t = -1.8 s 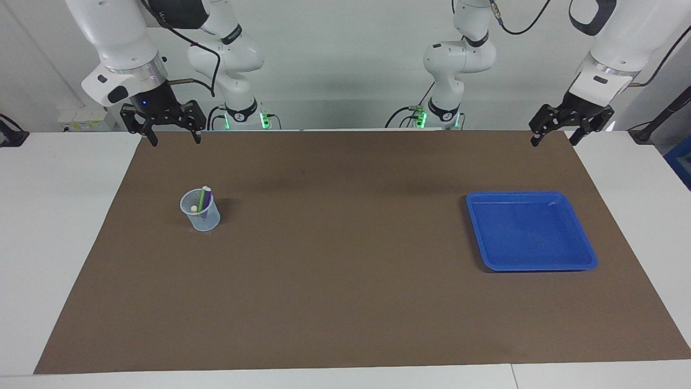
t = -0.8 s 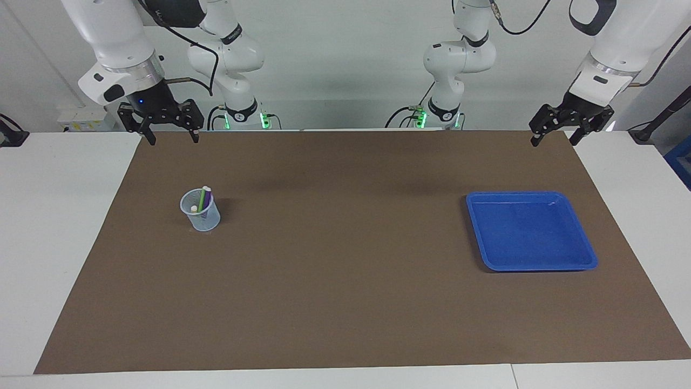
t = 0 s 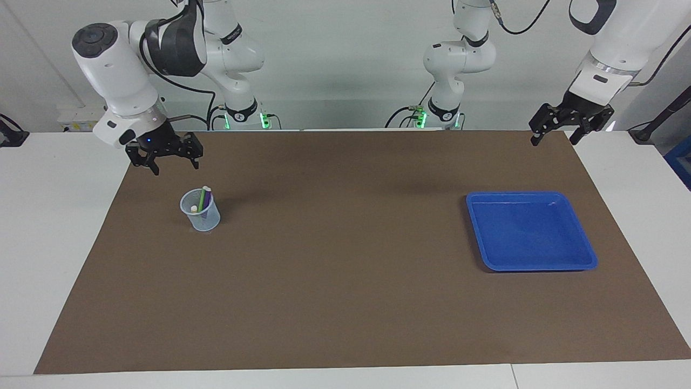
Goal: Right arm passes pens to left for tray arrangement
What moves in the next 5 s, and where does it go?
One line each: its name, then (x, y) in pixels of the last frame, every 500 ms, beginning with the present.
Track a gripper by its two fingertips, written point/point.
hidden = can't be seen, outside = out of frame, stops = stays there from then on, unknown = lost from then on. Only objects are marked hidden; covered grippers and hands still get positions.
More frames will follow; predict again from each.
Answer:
yellow pen: (201, 217) (201, 217) (201, 217) (201, 217) (201, 217) (200, 216) (195, 212) (190, 194) (211, 169) (279, 163) (344, 158)
robot's left gripper: (536, 142)/(572, 141) (536, 142)/(572, 141) (535, 142)/(571, 141) (518, 141)/(554, 141) (480, 139)/(506, 134) (433, 139)/(443, 125) (397, 147)/(393, 127) (394, 148)/(387, 126) (397, 149)/(389, 127) (396, 147)/(385, 124) (364, 138)/(350, 115)
robot's right gripper: (157, 170)/(195, 165) (178, 199)/(205, 191) (180, 208)/(206, 198) (187, 207)/(210, 202) (186, 210)/(206, 206) (186, 212)/(204, 209) (188, 210)/(194, 209) (176, 193)/(182, 192) (201, 169)/(208, 167) (266, 162)/(272, 162) (346, 155)/(351, 155)

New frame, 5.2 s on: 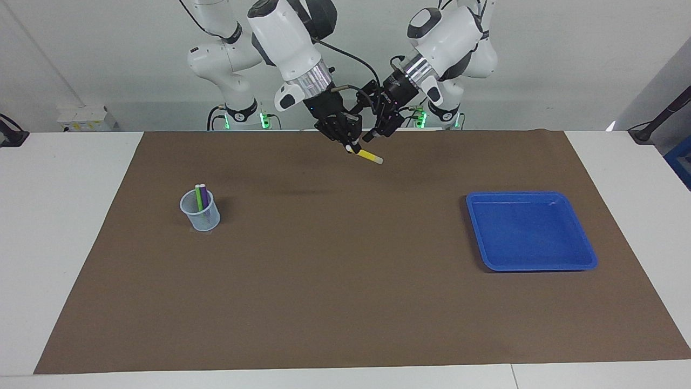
yellow pen: (365, 155) (363, 158) (363, 158) (362, 158) (362, 158) (362, 158) (363, 159) (367, 148) (421, 152) (468, 165) (491, 189)
robot's left gripper: (363, 139)/(349, 116) (373, 151)/(359, 131) (374, 169)/(359, 150) (370, 169)/(357, 152) (363, 166)/(359, 160) (363, 165)/(360, 161) (362, 165)/(360, 161) (366, 154)/(368, 152) (413, 153)/(417, 153) (467, 167)/(472, 167) (491, 197)/(496, 196)
robot's right gripper: (353, 152)/(358, 152) (351, 155)/(356, 155) (351, 155)/(356, 155) (350, 155)/(355, 155) (350, 155)/(355, 155) (350, 155)/(356, 155) (325, 160)/(350, 157) (266, 167)/(299, 163) (220, 175)/(250, 173) (198, 177)/(225, 178) (197, 182)/(221, 184)

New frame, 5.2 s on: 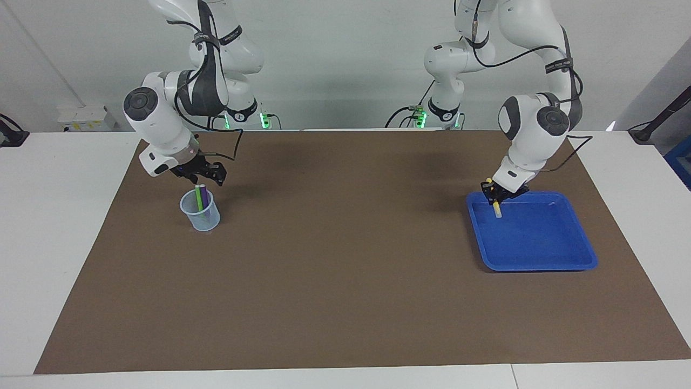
yellow pen: (494, 199) (497, 213) (499, 225) stops
robot's left gripper: (491, 206)/(497, 206) (491, 225)/(496, 225) (497, 233)/(502, 232) (492, 235)/(509, 234) (487, 233)/(515, 232) (495, 217)/(523, 215) (482, 189)/(507, 182) (452, 171)/(467, 158) (436, 165)/(434, 143) (436, 163)/(429, 139) (436, 163)/(428, 139)
robot's right gripper: (197, 182)/(221, 184) (198, 183)/(214, 185) (197, 185)/(210, 187) (196, 186)/(206, 187) (193, 187)/(208, 188) (197, 188)/(210, 189) (201, 189)/(214, 190) (199, 188)/(212, 189) stops

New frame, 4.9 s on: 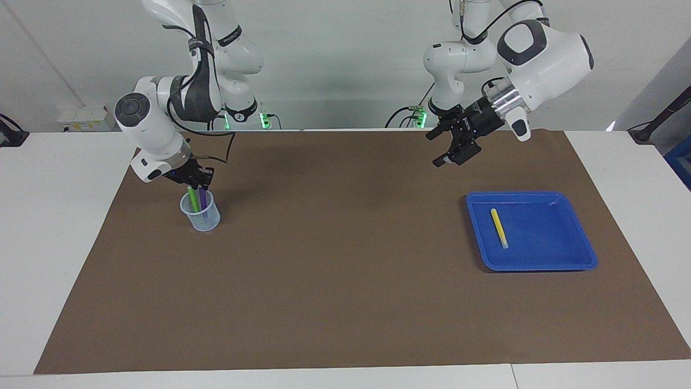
purple pen: (203, 205) (203, 205) (203, 203) (223, 186) (265, 163) (317, 150) (370, 139) (379, 139) stops
robot's left gripper: (436, 163)/(428, 139) (436, 164)/(428, 139) (437, 164)/(430, 139) (437, 164)/(429, 140) (435, 164)/(427, 139) (420, 156)/(413, 132) (392, 149)/(392, 129) (379, 148)/(381, 129) (378, 145)/(379, 130) (375, 141)/(378, 131) (376, 147)/(379, 141)
robot's right gripper: (197, 188)/(207, 188) (199, 188)/(206, 189) (200, 187)/(205, 187) (193, 169)/(199, 169) (244, 146)/(250, 144) (317, 136)/(323, 133) (355, 127)/(360, 124) (364, 127)/(370, 124) stops

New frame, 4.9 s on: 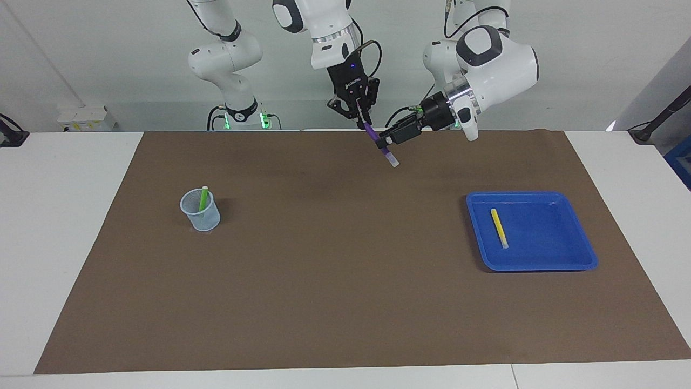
purple pen: (378, 140) (377, 142) (377, 142) (378, 142) (379, 143) (381, 143) (392, 147) (439, 152) (498, 163) (523, 191) (528, 215)
robot's left gripper: (378, 145)/(380, 138) (363, 151)/(366, 146) (373, 147)/(376, 143) (373, 146)/(375, 144) (373, 146)/(374, 145) (374, 143)/(374, 142) (379, 148)/(382, 147) (431, 150)/(435, 150) (490, 159)/(495, 159) (517, 190)/(523, 190) (524, 214)/(530, 214)
robot's right gripper: (363, 129)/(369, 126) (362, 130)/(367, 127) (363, 130)/(368, 127) (363, 130)/(369, 127) (364, 130)/(369, 127) (348, 138)/(371, 125) (305, 146)/(336, 133) (229, 165)/(264, 154) (201, 170)/(234, 166) (197, 177)/(222, 185) (197, 185)/(216, 193)

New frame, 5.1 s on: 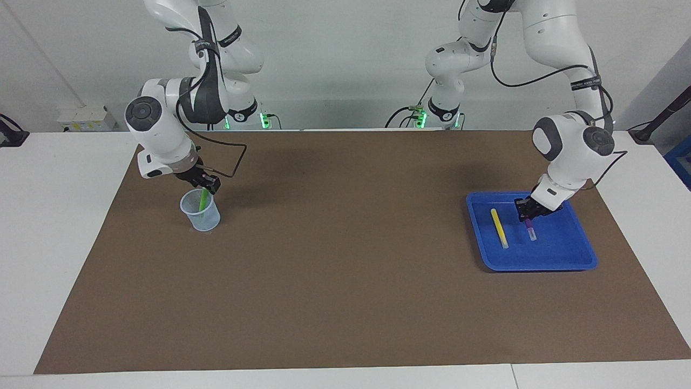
green pen: (203, 206) (203, 206) (201, 206) (197, 194) (227, 175) (290, 150) (342, 146) (378, 150) (388, 157) (388, 161) (389, 163)
robot's left gripper: (522, 220)/(528, 220) (518, 228)/(524, 228) (514, 231)/(531, 231) (510, 229)/(538, 229) (514, 223)/(542, 223) (487, 203)/(509, 196) (453, 183)/(464, 171) (428, 175)/(436, 159) (414, 161)/(419, 146) (405, 163)/(407, 152) (395, 184)/(400, 170)
robot's right gripper: (198, 186)/(215, 193) (197, 186)/(213, 193) (203, 189)/(207, 191) (200, 180)/(205, 181) (207, 150)/(213, 151) (281, 130)/(287, 128) (332, 131)/(338, 128) (364, 137)/(369, 134) (379, 149)/(384, 145) stops

